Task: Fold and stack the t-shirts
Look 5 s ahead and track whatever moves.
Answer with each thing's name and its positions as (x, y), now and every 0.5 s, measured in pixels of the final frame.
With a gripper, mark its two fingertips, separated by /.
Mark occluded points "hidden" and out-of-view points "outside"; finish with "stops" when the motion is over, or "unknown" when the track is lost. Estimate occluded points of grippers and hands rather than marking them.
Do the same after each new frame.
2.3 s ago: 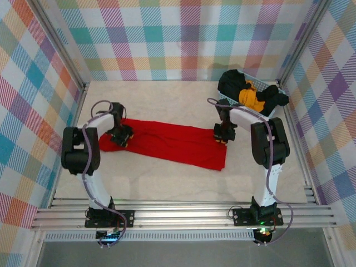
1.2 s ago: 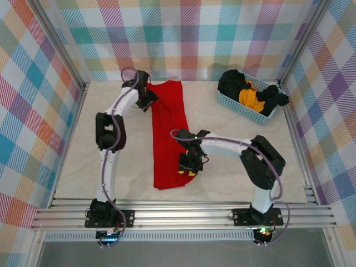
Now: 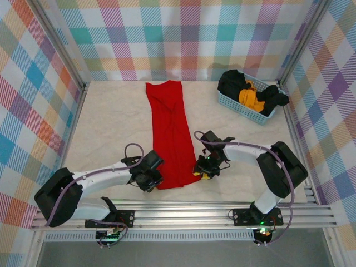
red t-shirt: (172, 137) (170, 140) (169, 142) (168, 144) (168, 145) (168, 145) (168, 145) (168, 146) stops
robot's left gripper: (155, 186)/(159, 183) (155, 181)/(155, 181) (147, 190)/(147, 190) (143, 187)/(150, 180) (144, 153)/(150, 146) (143, 145)/(148, 138) (141, 145)/(146, 138) (138, 146)/(142, 139) (137, 148)/(142, 141) (134, 147)/(138, 142) (142, 200)/(149, 195)
robot's right gripper: (195, 174)/(201, 177) (195, 178)/(195, 178) (191, 189)/(191, 189) (191, 181)/(198, 183) (179, 114)/(185, 118) (173, 108)/(177, 111) (175, 108)/(176, 108) (168, 111)/(168, 111) (160, 124)/(162, 125) (166, 119)/(171, 120) (191, 190)/(198, 191)

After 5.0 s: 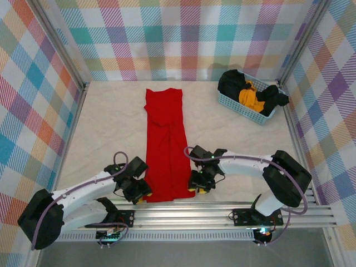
red t-shirt: (167, 147) (166, 147) (165, 133) (165, 128) (165, 127) (165, 127) (165, 126) (164, 122) (164, 118) (165, 128) (166, 132)
robot's left gripper: (142, 200)/(149, 195) (148, 199)/(148, 199) (150, 161)/(150, 161) (150, 132)/(150, 132) (139, 146)/(147, 135) (148, 163)/(153, 153) (147, 157)/(148, 157) (145, 153)/(145, 153) (146, 136)/(147, 136) (146, 170)/(146, 170) (147, 139)/(147, 139)
robot's right gripper: (191, 189)/(198, 191) (187, 188)/(187, 188) (185, 160)/(185, 160) (182, 130)/(182, 130) (187, 136)/(193, 141) (182, 154)/(188, 160) (183, 155)/(183, 155) (184, 154)/(184, 155) (184, 133)/(184, 134) (187, 167)/(187, 167) (186, 131)/(186, 131)

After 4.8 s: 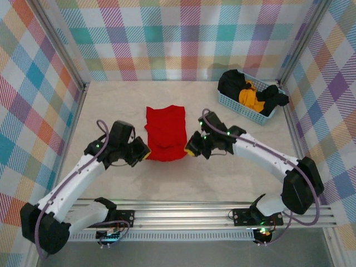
red t-shirt: (166, 134) (166, 128) (165, 123) (165, 120) (164, 120) (167, 119) (169, 119) (169, 120) (148, 111) (129, 103) (119, 101)
robot's left gripper: (148, 153)/(149, 152) (147, 116)/(147, 116) (139, 109)/(144, 101) (142, 131)/(147, 125) (150, 135)/(153, 132) (149, 131)/(149, 131) (146, 132)/(152, 124) (171, 144)/(172, 132) (162, 125)/(162, 124) (114, 108)/(114, 108) (108, 112)/(109, 104)
robot's right gripper: (187, 150)/(187, 150) (179, 109)/(179, 109) (179, 98)/(183, 103) (181, 104)/(185, 108) (184, 118)/(185, 118) (189, 126)/(189, 126) (192, 124)/(196, 127) (194, 125)/(199, 130) stops

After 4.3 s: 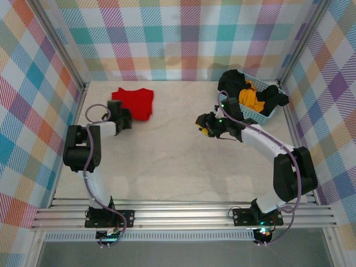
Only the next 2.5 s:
red t-shirt: (133, 104) (123, 102) (113, 99) (106, 97) stops
robot's left gripper: (130, 115)/(130, 115) (109, 109)/(109, 108) (97, 110)/(102, 92) (92, 144)/(109, 132) (103, 141)/(121, 135) (108, 135)/(126, 131)
robot's right gripper: (195, 124)/(199, 129) (195, 125)/(200, 130) (205, 114)/(219, 123) (238, 136)/(260, 139) (238, 136)/(257, 138) (236, 133)/(254, 133)

